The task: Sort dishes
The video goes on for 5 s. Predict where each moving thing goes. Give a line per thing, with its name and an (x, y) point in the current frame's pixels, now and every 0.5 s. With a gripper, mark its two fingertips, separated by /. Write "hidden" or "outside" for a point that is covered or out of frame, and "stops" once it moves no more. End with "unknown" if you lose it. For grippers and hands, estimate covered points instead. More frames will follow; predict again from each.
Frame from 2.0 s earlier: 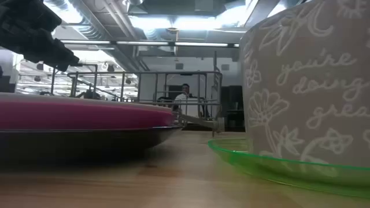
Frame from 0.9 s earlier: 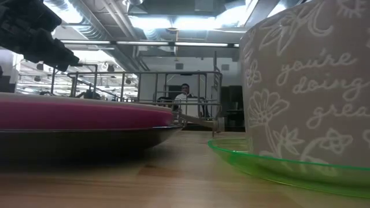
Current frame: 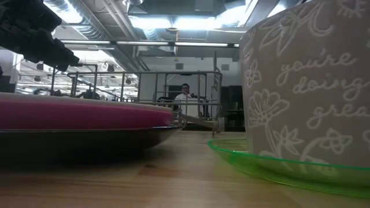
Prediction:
robot's left gripper: (78, 63)/(78, 63) (82, 52)/(82, 52) (89, 2)/(89, 2) outside outside outside outside (83, 34)/(50, 2) outside outside outside
robot's right gripper: (305, 37)/(302, 26) (310, 31)/(304, 24) (311, 29)/(305, 22) (315, 26)/(307, 21) (321, 22)/(310, 18) stops

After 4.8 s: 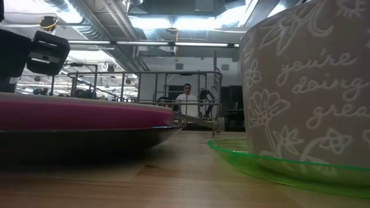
white plate: (61, 107) (61, 106) (84, 72) (107, 39) (151, 6) (164, 3) (152, 33) (138, 67) (132, 87) stops
robot's left gripper: outside outside outside outside outside outside outside (140, 37)/(140, 37) (136, 58)/(136, 58) (136, 60)/(136, 59) (133, 68)/(136, 65)
robot's right gripper: (321, 22)/(310, 18) (321, 22)/(310, 18) (321, 22)/(310, 18) (321, 22)/(310, 18) (311, 30)/(303, 25) (301, 40)/(298, 35) (299, 42)/(297, 36) stops

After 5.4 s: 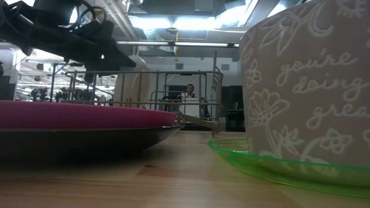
pink plate: (65, 118) (65, 118) (65, 118) (65, 118) (65, 118) (65, 118) (63, 116) (62, 113) (71, 101) (105, 49) (140, 0)
robot's left gripper: (132, 71)/(135, 66) (127, 52)/(129, 45) outside outside outside (0, 81)/outside outside outside outside outside outside
robot's right gripper: (299, 43)/(297, 37) (299, 43)/(297, 37) (299, 43)/(297, 37) (305, 33)/(300, 29) (352, 2)/(326, 11) (340, 29)/(317, 34) (328, 36)/(309, 40) (327, 37)/(309, 41) (327, 37)/(309, 41) (327, 37)/(309, 41) (325, 38)/(307, 41)

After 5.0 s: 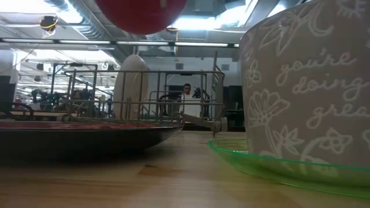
white plate: (131, 88) (131, 88) (131, 88) (132, 89) (134, 90) (136, 90) stops
pink plate: (140, 0) (155, 30) (165, 58) (162, 71) (157, 77) (157, 75) (160, 71) (160, 76) (157, 85) (157, 91) (161, 91)
robot's left gripper: outside outside (184, 23)/(184, 23) (169, 35)/(169, 35) (164, 43)/(164, 43) (163, 45)/(163, 45) (164, 36)/(164, 36) (165, 44)/(165, 44) (163, 54)/(163, 54) (160, 61)/(161, 59) (158, 63)/(161, 57)
robot's right gripper: (325, 38)/(307, 41) (309, 46)/(298, 46) stops

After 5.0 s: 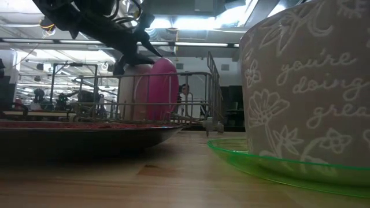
black plate with red inside: (67, 140) (67, 140) (67, 140) (67, 140) (67, 140) (67, 140) (67, 140) (67, 140) (73, 140) (90, 138) (109, 132)
robot's left gripper: (158, 63)/(161, 57) (160, 51)/(163, 44) (168, 38)/(170, 30) outside outside outside outside outside (2, 137)/outside (48, 123)/(13, 144) (58, 137)/(40, 150)
robot's right gripper: (308, 48)/(298, 47) (308, 48)/(298, 47) (308, 48)/(298, 47) (309, 48)/(298, 48) (308, 40)/(298, 49) (306, 40)/(297, 50) stops

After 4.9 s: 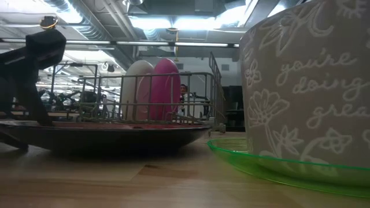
black plate with red inside: (104, 137) (129, 113) (135, 82) (129, 55) (142, 25) (163, 2) (173, 12) (176, 39) (174, 58) (172, 70) (169, 79)
robot's left gripper: (59, 136)/(38, 151) (66, 126)/(64, 129) (88, 87)/(87, 87) (101, 6)/(101, 6) outside outside outside (172, 3)/(172, 3) (173, 22)/(173, 22) (169, 43)/(169, 43) (169, 49)/(169, 49)
robot's right gripper: (303, 42)/(296, 52) (304, 42)/(296, 52) (304, 42)/(296, 52) (304, 42)/(296, 52) (307, 45)/(298, 55) (308, 53)/(299, 61) stops

